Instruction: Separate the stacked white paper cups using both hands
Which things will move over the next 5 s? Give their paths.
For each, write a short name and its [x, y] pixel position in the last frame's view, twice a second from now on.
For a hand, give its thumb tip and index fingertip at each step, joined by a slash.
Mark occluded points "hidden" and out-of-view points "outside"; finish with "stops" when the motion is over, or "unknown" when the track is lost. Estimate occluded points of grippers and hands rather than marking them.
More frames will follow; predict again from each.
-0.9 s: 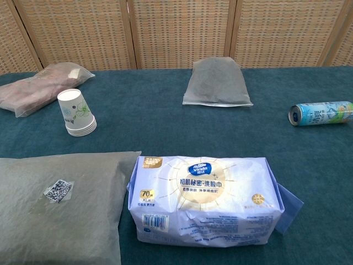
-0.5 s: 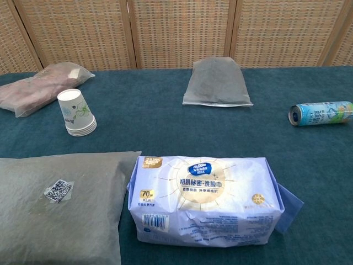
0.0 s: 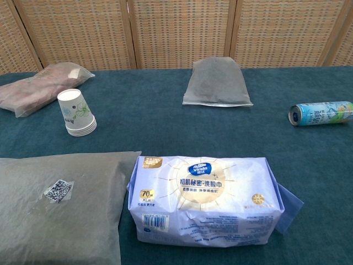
single white paper cup: [76, 109] [76, 109] [76, 109] [76, 109] [75, 107] [78, 91] [108, 62] [155, 36] [193, 33] [213, 42] [215, 43]
stack of white paper cups: [78, 114] [78, 114] [78, 114] [78, 114] [77, 111] [82, 96] [115, 65] [166, 37] [205, 34] [224, 42] [227, 44]
left robot hand: outside [49, 99]/[74, 44] [65, 111]/[86, 70] [72, 116]/[88, 88] [69, 113]/[80, 92] [73, 96]/[80, 76] [101, 60]/[106, 52] [147, 31]/[150, 31] [184, 28]/[186, 30] [205, 36]/[206, 38] [208, 38]/[209, 39]
right robot hand: outside outside outside outside outside outside outside outside outside [284, 36]/[268, 3] [258, 38]/[246, 12]

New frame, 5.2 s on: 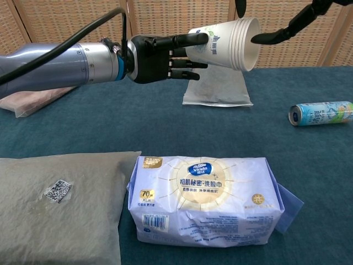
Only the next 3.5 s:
single white paper cup: [215, 44] [214, 45] [214, 47] [216, 46] [206, 45] [167, 49] [120, 66] [90, 95]
stack of white paper cups: [227, 44] [226, 45] [226, 47] [227, 45] [240, 45] [279, 40] [306, 78] [324, 110]
left robot hand: [208, 38]/[208, 40] [207, 39]/[207, 41] [207, 40]/[208, 43] [208, 41]/[209, 43] [196, 41]/[197, 43] [157, 44]/[159, 44] [113, 64]/[119, 54] [82, 95]/[95, 68]
right robot hand: [252, 40]/[241, 17] [248, 35]/[244, 20] [247, 30]/[244, 24] [247, 27]/[243, 21] [260, 24]/[259, 18] [303, 19]/[301, 13] [322, 63]/[318, 60] [332, 92]/[298, 80]

